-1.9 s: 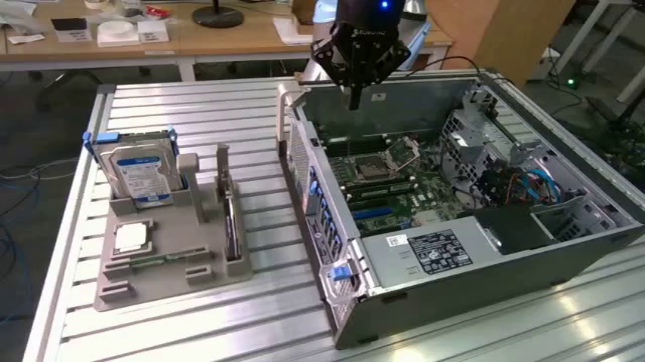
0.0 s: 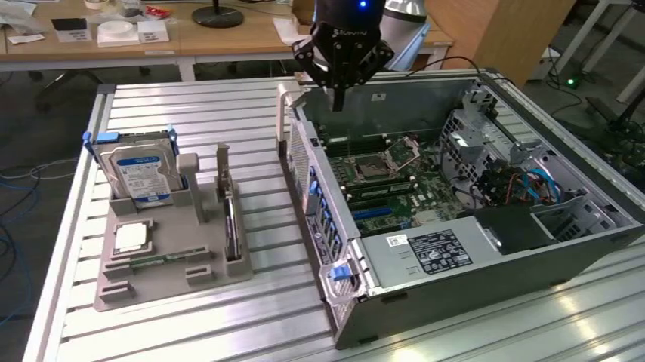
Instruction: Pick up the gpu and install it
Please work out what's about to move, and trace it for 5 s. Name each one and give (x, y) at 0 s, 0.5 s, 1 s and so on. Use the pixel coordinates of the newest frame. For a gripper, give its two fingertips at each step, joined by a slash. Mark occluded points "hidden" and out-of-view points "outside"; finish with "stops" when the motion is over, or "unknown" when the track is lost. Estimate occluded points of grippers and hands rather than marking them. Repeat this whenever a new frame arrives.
gripper: (335, 109)/(334, 109) (328, 109)/(328, 109) (322, 110)/(321, 110) (315, 110)/(315, 110) (309, 111)/(308, 111) (302, 112)/(302, 112) (295, 112)/(294, 112) (289, 114)/(288, 114) (282, 117)/(281, 117) (274, 120)/(274, 120) (266, 123)/(265, 123)

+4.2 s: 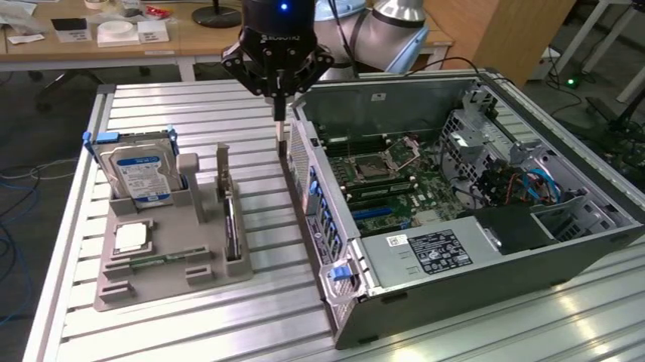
gripper: (279, 118)/(278, 118) (271, 121)/(270, 121) (263, 124)/(262, 124) (255, 127)/(254, 127) (246, 129)/(246, 129) (237, 130)/(237, 130) (229, 131)/(228, 131) (220, 132)/(219, 132) (211, 133)/(211, 133) (204, 133)/(204, 133) (203, 134)/(203, 134)

